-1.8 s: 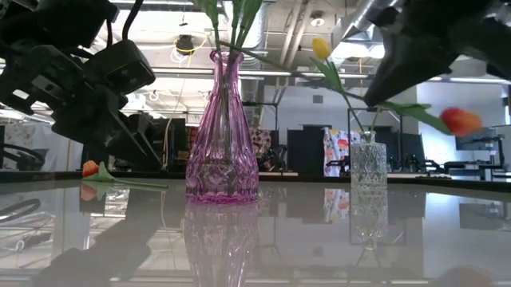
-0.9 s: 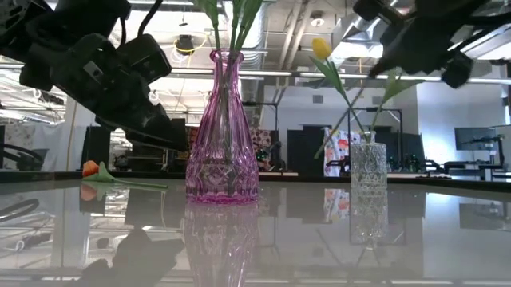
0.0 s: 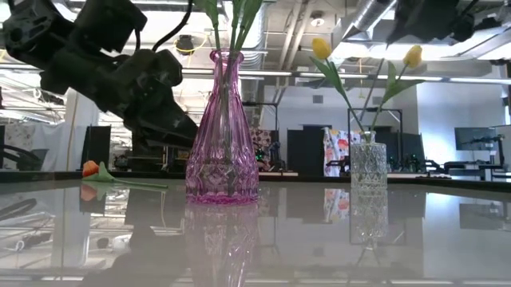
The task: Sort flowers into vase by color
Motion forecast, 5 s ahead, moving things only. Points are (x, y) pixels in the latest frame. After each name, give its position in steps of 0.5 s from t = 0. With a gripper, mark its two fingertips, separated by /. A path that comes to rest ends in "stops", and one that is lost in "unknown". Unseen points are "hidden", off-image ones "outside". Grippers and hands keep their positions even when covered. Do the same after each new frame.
orange tulip: (386, 54) (379, 67) (373, 79) (369, 90) (378, 92) (385, 93) (387, 90) stops
orange tulip: (114, 178) (114, 178) (114, 178) (114, 178) (114, 178) (114, 178) (114, 178) (114, 178) (114, 173) (114, 168) (137, 148)
robot's left gripper: (203, 146)/(203, 139) (209, 140)/(210, 133) (208, 142)/(208, 135) (206, 145)/(206, 139) (207, 144)/(206, 138) (204, 146)/(199, 142) (130, 155)/(120, 159) (131, 163)/(121, 165) (119, 183)/(108, 187) (115, 185)/(115, 185) (194, 110)/(194, 110)
robot's right gripper: (388, 39)/(388, 39) (384, 50)/(384, 50) (368, 75)/(366, 74) (369, 85)/(359, 80) (391, 104)/(370, 91) (408, 106)/(390, 108) (457, 136)/(428, 135) (450, 124)/(420, 127) (448, 122)/(417, 124) (442, 116)/(412, 120) (417, 124)/(388, 122)

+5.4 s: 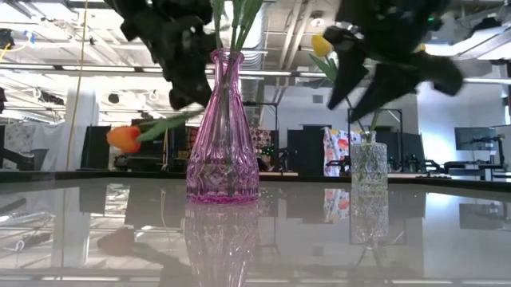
orange tulip: (168, 124) (185, 159) (181, 162) (184, 163) (198, 151) (261, 98) (324, 46) (334, 44) (334, 54) (343, 56) (357, 49)
pink glass vase: (224, 137) (224, 137) (224, 137) (224, 137) (225, 137) (231, 136) (237, 135) stops
robot's left gripper: (214, 105)/(214, 105) (234, 148)/(234, 148) (232, 151)/(232, 151) (236, 152)/(236, 152) (241, 127)/(242, 121) (237, 131)/(239, 127) (235, 136)/(236, 132) (237, 133)/(238, 129) stops
robot's right gripper: (351, 122)/(331, 108) (307, 120)/(298, 108) (276, 157)/(270, 143) (267, 144)/(266, 143) (285, 162)/(285, 161) (338, 89)/(339, 89) (345, 56)/(345, 56) (340, 70)/(341, 70) (345, 88)/(345, 88) (349, 85)/(349, 85) (359, 70)/(359, 70)

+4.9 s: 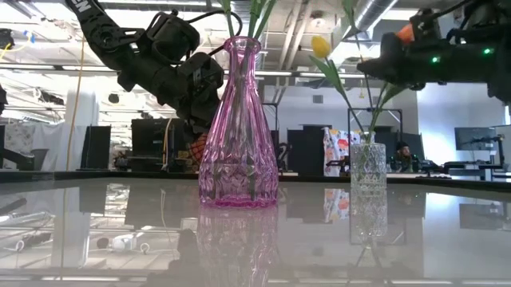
orange tulip: (359, 46) (349, 62) (347, 70) (344, 75) (344, 80) (345, 86) stops
robot's left gripper: (238, 132)/(239, 128) (238, 132)/(239, 127) (237, 133)/(238, 128) (237, 133)/(238, 129) (236, 135)/(237, 130) (236, 135)/(236, 131) (236, 135)/(237, 131) (223, 122)/(223, 117) (198, 50)/(197, 46) (165, 63)/(163, 59) (147, 50)/(144, 45)
robot's right gripper: (358, 66)/(358, 66) (351, 83)/(352, 84) (353, 88)/(353, 88) (351, 103)/(352, 103) (350, 101)/(352, 101) (359, 86)/(363, 86) (362, 55)/(365, 56) (343, 39)/(342, 43) (338, 36)/(337, 40) (343, 46)/(342, 48) (371, 66)/(371, 67)

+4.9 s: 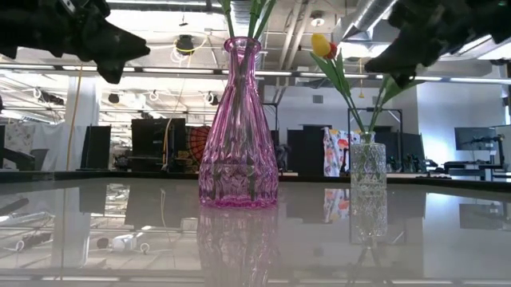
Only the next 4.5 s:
robot's left gripper: (150, 51)/(148, 46) (141, 62)/(138, 57) (141, 64)/(138, 59) (140, 69)/(137, 63) (141, 100)/(140, 96) (139, 107)/(137, 103) stops
robot's right gripper: (363, 67)/(363, 67) (382, 76)/(382, 77) (388, 89)/(388, 90) (386, 91)/(385, 93) (386, 93)/(385, 95) (386, 93)/(385, 95) (386, 96)/(385, 98) (388, 103)/(387, 104) stops

